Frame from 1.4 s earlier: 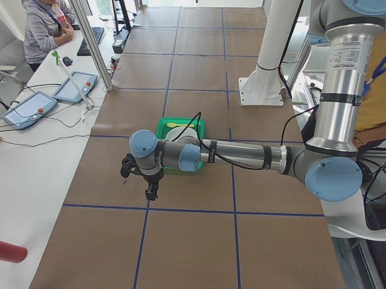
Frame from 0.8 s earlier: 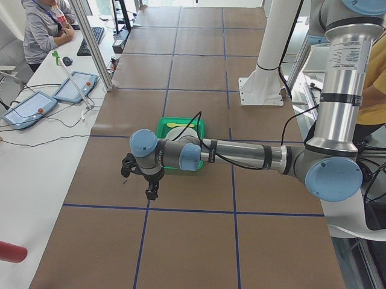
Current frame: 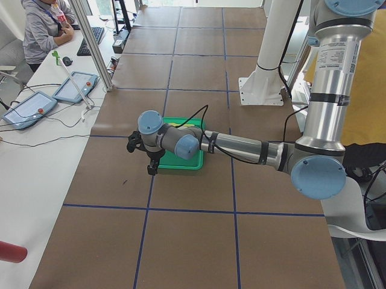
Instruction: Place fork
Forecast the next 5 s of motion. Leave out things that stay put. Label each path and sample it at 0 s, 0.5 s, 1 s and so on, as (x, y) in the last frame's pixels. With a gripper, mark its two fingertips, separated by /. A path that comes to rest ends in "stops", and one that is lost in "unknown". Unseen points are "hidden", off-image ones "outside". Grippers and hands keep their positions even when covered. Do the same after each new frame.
pale green plastic fork: hidden (183, 145) (183, 145) (183, 145) (183, 145) (183, 145) (183, 145) (183, 144) (184, 143) (182, 150) (181, 157)
black robot gripper: (151, 176)/(152, 173) (161, 155)/(162, 152) (169, 148)/(169, 144) (173, 148)/(173, 145) (174, 149)/(175, 146) (176, 150)/(177, 146) (177, 149)/(178, 146) (179, 148)/(179, 145) (180, 146)/(180, 144) (178, 154)/(178, 151) (176, 161)/(176, 159)

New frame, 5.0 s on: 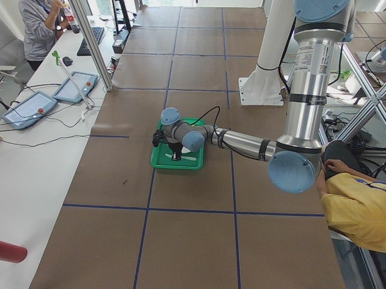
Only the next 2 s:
black robot gripper: (176, 161)/(176, 158) (170, 165)/(171, 162) (161, 175)/(162, 172) (152, 185)/(153, 182) (143, 196)/(144, 193)

